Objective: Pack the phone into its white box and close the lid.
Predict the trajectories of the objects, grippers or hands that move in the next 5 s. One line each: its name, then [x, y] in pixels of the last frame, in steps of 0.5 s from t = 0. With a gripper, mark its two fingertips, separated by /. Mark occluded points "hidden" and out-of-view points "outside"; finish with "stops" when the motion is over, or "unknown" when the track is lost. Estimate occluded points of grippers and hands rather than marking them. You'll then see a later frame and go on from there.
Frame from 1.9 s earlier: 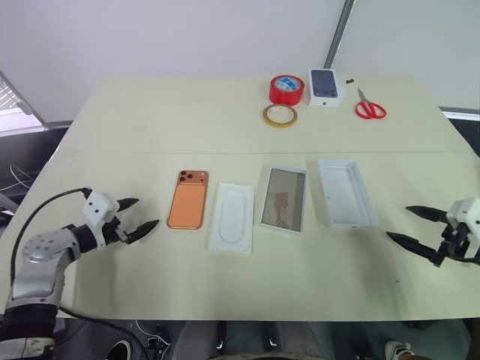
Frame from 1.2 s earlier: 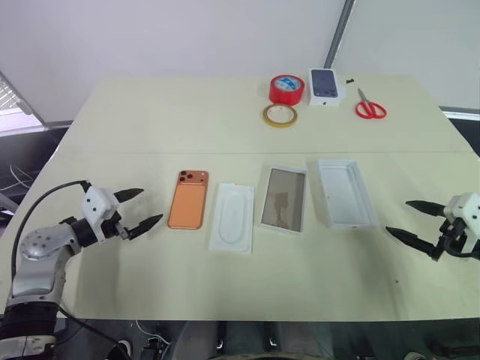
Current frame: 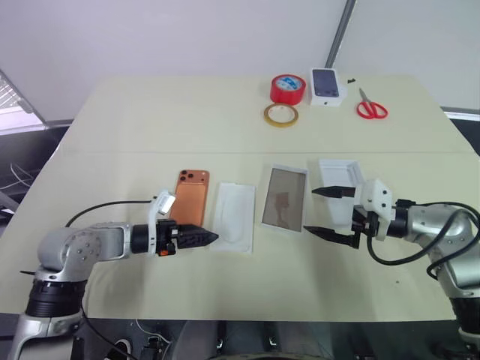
white insert tray: [233, 218] [235, 218] [241, 214] [228, 193] [231, 174] [247, 175] [254, 184] [260, 197] stops
white box base with brown interior: [284, 200] [284, 200] [284, 200] [284, 200] [281, 199] [262, 199] stops
left gripper: [216, 236]/[219, 237] [228, 228]/[231, 227] [227, 234]/[229, 233] [215, 211]/[216, 210] [219, 193]/[221, 193] [233, 195]/[235, 194] [241, 200]/[243, 200] [240, 198]/[245, 199] [203, 175]/[220, 187] [198, 178]/[215, 191] [168, 177]/[181, 178]
right gripper: [311, 191]/[303, 227] [311, 189]/[301, 224] [311, 186]/[301, 221] [280, 214]/[275, 252] [274, 226]/[271, 231] [253, 219]/[252, 240] [289, 201]/[283, 227] [291, 191]/[284, 215] [246, 187]/[245, 191] [255, 200]/[253, 203] [232, 161]/[230, 164]

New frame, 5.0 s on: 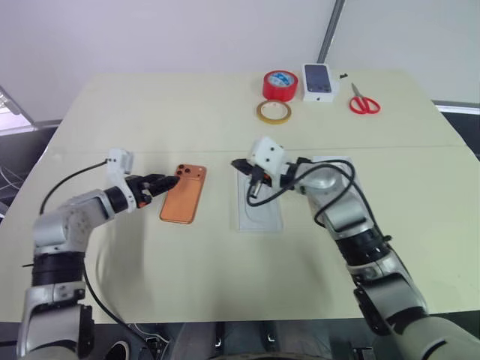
orange phone: [184, 193] [184, 193] [187, 191] [184, 192] [181, 192] [185, 191] [193, 188] [197, 187] [203, 178] [218, 170] [227, 180]
white insert tray: [259, 197] [259, 197] [259, 197] [259, 197] [259, 197] [259, 197] [259, 197] [261, 197] [254, 193] [239, 190] [234, 190]
white box base with brown interior: [259, 199] [259, 199] [259, 199] [259, 199] [259, 199] [259, 199] [259, 199] [261, 199] [254, 195] [239, 192] [234, 192]
left gripper: [168, 177]/[181, 178] [174, 190]/[178, 187] [188, 193]/[193, 189] [192, 195]/[196, 191] [187, 198]/[190, 196] [189, 199]/[192, 198] [198, 196]/[200, 195] [202, 194]/[204, 193] [208, 186]/[210, 184] [223, 178]/[225, 176] [231, 188]/[234, 186]
right gripper: [232, 161]/[230, 164] [201, 194]/[200, 197] [202, 194]/[201, 197] [201, 194]/[200, 197] [200, 194]/[199, 197] [213, 200]/[213, 208] [246, 213]/[247, 236] [258, 217]/[258, 241] [252, 218]/[251, 229] [237, 214]/[234, 227] [268, 200]/[263, 226]

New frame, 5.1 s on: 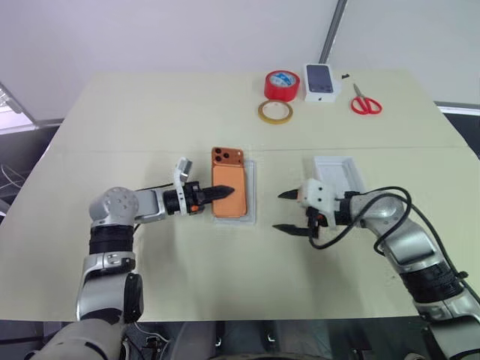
orange phone: [229, 182] [236, 187] [237, 189] [238, 191] [272, 196] [307, 201] [310, 202] [306, 201] stops
white insert tray: [234, 191] [234, 191] [236, 191] [238, 191] [272, 197] [307, 202] [311, 203] [307, 202] stops
white box base with brown interior: [234, 192] [234, 192] [236, 192] [238, 193] [273, 198] [307, 203] [311, 204] [307, 203] stops
white box lid with orange phone picture: [343, 191] [343, 191] [343, 191] [343, 191] [356, 195] [368, 199] [370, 197] [371, 193] stops
left gripper: [233, 191]/[235, 189] [235, 187]/[241, 183] [218, 187]/[221, 186] [209, 187]/[210, 189] [246, 194]/[247, 196] [284, 201]/[284, 203] [281, 199]/[282, 200] [254, 189]/[258, 198] [227, 178]/[236, 206] [228, 182]/[234, 218] [233, 184]/[242, 219]
right gripper: [277, 196]/[271, 226] [277, 191]/[271, 220] [272, 192]/[268, 207] [266, 193]/[265, 195] [297, 196]/[296, 198] [328, 200]/[327, 202] [336, 197]/[335, 199] [349, 188]/[341, 196] [374, 180]/[348, 201] [361, 197]/[343, 209] [357, 209]/[347, 213]

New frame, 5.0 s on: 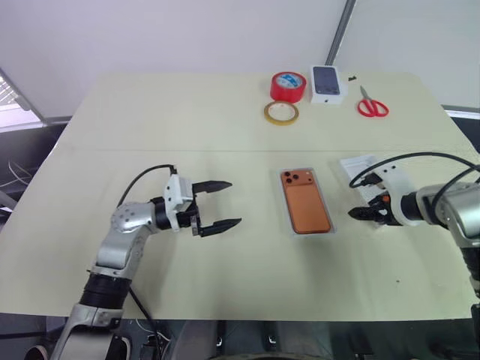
white box lid with orange phone picture: [373, 191] [364, 188] [319, 126] [270, 180] [265, 194] [277, 193] [301, 200] [304, 200] [307, 200] stops
left gripper: [233, 184]/[242, 219] [231, 182]/[242, 216] [231, 174]/[243, 207] [229, 161]/[244, 192] [243, 192]/[245, 193] [269, 196]/[271, 197] [300, 196]/[301, 198] [262, 199]/[263, 200] [283, 199]/[283, 200] [291, 194]/[292, 196] [280, 199]/[280, 201]
right gripper: [357, 209]/[347, 213] [358, 202]/[354, 204] [309, 142]/[307, 144] [271, 200]/[269, 199] [265, 208]/[263, 205] [276, 196]/[273, 193] [347, 182]/[344, 180] [336, 180]/[335, 182] [326, 183]/[325, 185] stops

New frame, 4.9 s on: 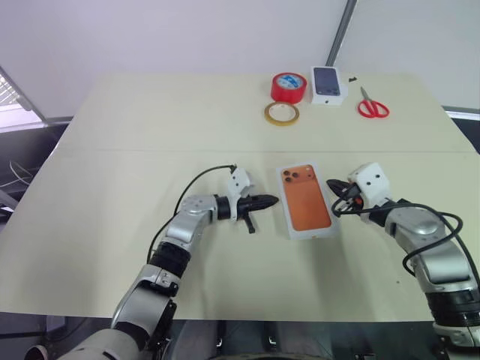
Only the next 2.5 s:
white box base with brown interior: [307, 204] [312, 205] [317, 205] stops
white box lid with orange phone picture: [307, 200] [311, 200] [316, 200] stops
left gripper: [278, 198]/[279, 200] [285, 204]/[286, 205] [293, 205]/[293, 206] [295, 203]/[296, 204] [295, 203]/[296, 205] [300, 180]/[301, 181]
right gripper: [327, 180]/[325, 182] [331, 191]/[329, 192] [337, 188]/[336, 191] [339, 190]/[338, 191] [339, 195]/[338, 197] [341, 180]/[340, 181]

